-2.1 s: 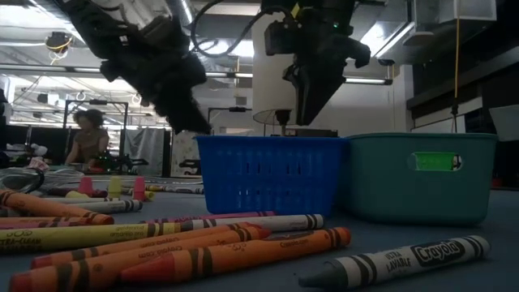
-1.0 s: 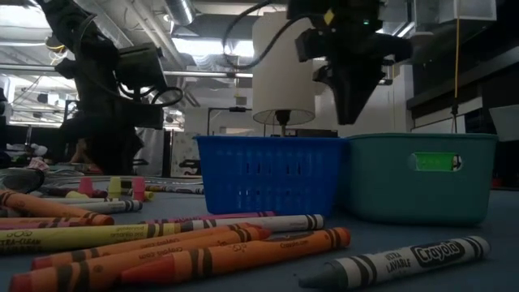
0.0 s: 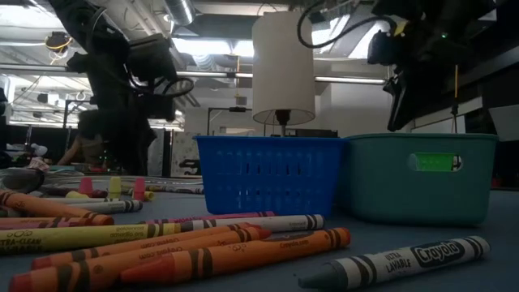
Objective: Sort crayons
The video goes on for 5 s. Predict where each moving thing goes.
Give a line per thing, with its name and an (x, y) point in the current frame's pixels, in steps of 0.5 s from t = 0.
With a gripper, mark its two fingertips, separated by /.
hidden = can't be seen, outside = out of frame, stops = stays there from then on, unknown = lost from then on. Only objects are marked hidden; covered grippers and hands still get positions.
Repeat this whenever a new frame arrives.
small yellow crayon: (149, 187) (146, 187) (143, 187) (139, 187) (174, 146) (268, 67) (350, 73) (390, 101) hidden hidden hidden
robot's left gripper: (146, 183)/(142, 184) (136, 190)/(132, 192) (133, 191)/(131, 192) (132, 191)/(132, 191) (187, 143)/(187, 143) (274, 62)/(274, 62) (355, 67)/(355, 67) (393, 93)/(396, 91) (391, 99)/(398, 94) stops
robot's right gripper: (395, 125)/(391, 126) (391, 125)/(387, 126) (391, 125)/(387, 126) (391, 125)/(387, 126) (392, 125)/(388, 127) (404, 123)/(400, 124) (415, 100)/(413, 103) (463, 103)/(461, 109) outside outside outside

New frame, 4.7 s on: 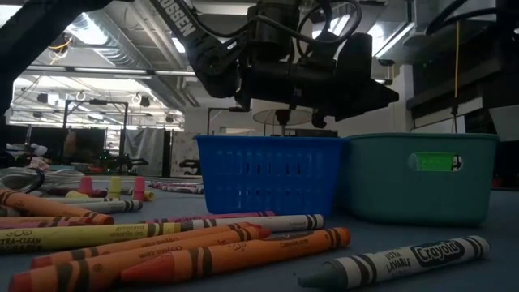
gray crayon: hidden hidden hidden hidden hidden hidden hidden hidden (260, 98) (267, 198) (269, 200)
robot's left gripper: (390, 100)/(397, 95) (391, 100)/(397, 95) (390, 101)/(397, 95) (390, 100)/(397, 95) (386, 98)/(392, 93) (350, 66)/(353, 62) (288, 53)/(288, 49) (223, 92)/(221, 91) (186, 137)/(183, 137) (171, 171)/(168, 172) (170, 184)/(167, 185)
robot's right gripper: outside outside outside outside outside outside (364, 80)/(364, 81) (271, 48)/(271, 50) (255, 59)/(255, 64) (254, 58)/(255, 71) (280, 15)/(278, 30)

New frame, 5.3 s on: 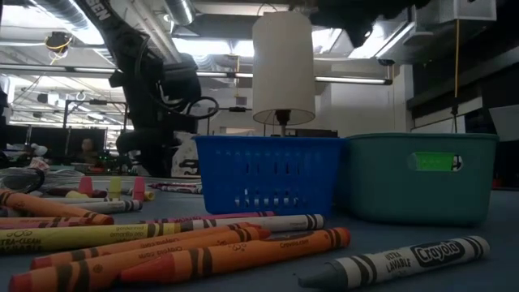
magenta crayon: (174, 186) (173, 186) (172, 185) hidden (297, 74) (355, 45) hidden hidden hidden hidden hidden
robot's left gripper: (169, 188)/(166, 190) (165, 191)/(164, 191) (177, 184)/(177, 184) (225, 140)/(225, 140) (304, 60)/(304, 60) (371, 67)/(371, 67) (388, 84)/(392, 79) (369, 67)/(374, 60) (279, 81)/(281, 77) (211, 135)/(210, 134) (170, 183)/(165, 184)
robot's right gripper: outside/(313, 14) (392, 36)/(384, 49) (434, 85)/(427, 93) (435, 86)/(427, 94) (435, 87)/(427, 94) (436, 88)/(428, 95) (436, 88)/(428, 95) (436, 87)/(428, 95) (434, 87)/(426, 95) stops

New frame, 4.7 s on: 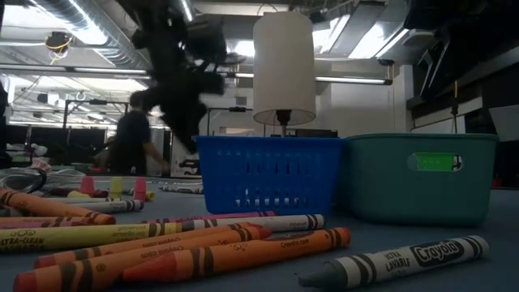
gray crayon: (183, 190) (178, 190) (182, 189) hidden hidden (274, 89) (283, 111) (276, 190) (276, 198) stops
robot's left gripper: (195, 154)/(191, 155) (167, 193)/(162, 194) (161, 197)/(158, 198) (165, 193)/(165, 193) (216, 145)/(216, 145) (252, 98)/(252, 98) (260, 80)/(260, 79) stops
robot's right gripper: (433, 87)/(425, 94) (428, 88)/(421, 94) (428, 88)/(421, 95) (428, 88)/(421, 95) (428, 88)/(422, 95) (429, 88)/(425, 96) (472, 75)/(468, 89) outside outside outside outside

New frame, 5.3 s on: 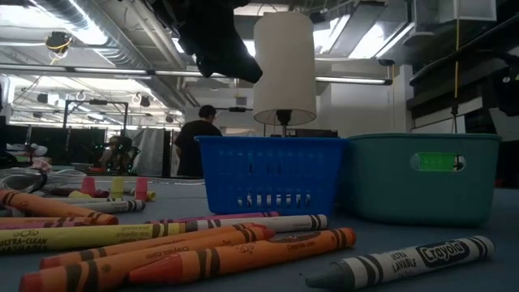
magenta crayon: hidden hidden hidden hidden hidden (420, 76) (381, 68) (382, 67) hidden hidden hidden
robot's left gripper: (260, 82)/(260, 77) (260, 81)/(261, 77) (260, 81)/(261, 77) (260, 81)/(261, 77) (259, 82)/(260, 78) (259, 82)/(259, 78) (232, 52)/(227, 40) (139, 58)/(128, 42) (93, 47)/(77, 28) outside outside
robot's right gripper: outside outside outside outside (517, 127)/(517, 127) (401, 59)/(401, 60) (363, 50)/(363, 52) (365, 50)/(365, 51) (366, 44)/(366, 59) (367, 42)/(367, 61) (370, 41)/(369, 61)

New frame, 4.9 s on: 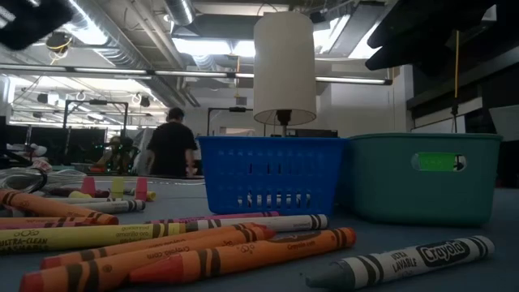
orange crayon: (43, 222) (43, 222) (43, 222) (37, 228) (42, 219) (128, 122) (195, 83) (237, 94) (279, 106) hidden hidden
orange crayon: (52, 208) (52, 208) (52, 208) (52, 209) (53, 209) (24, 233) (10, 245) stops
goldenrod yellow crayon: (86, 236) (86, 236) (86, 236) (83, 247) (81, 254) stops
robot's left gripper: outside outside outside outside outside (70, 96)/(68, 95) (245, 89)/(245, 89) (271, 110)/(271, 110) (278, 113)/(278, 113) (278, 112)/(282, 111) (278, 112)/(282, 111)
robot's right gripper: (370, 41)/(369, 61) (370, 41)/(369, 61) (370, 41)/(369, 61) (370, 41)/(369, 61) (370, 41)/(369, 61) (391, 18)/(384, 44) (407, 8)/(394, 38) outside/(413, 34) (430, 38)/(422, 66) (502, 109)/(505, 126) outside

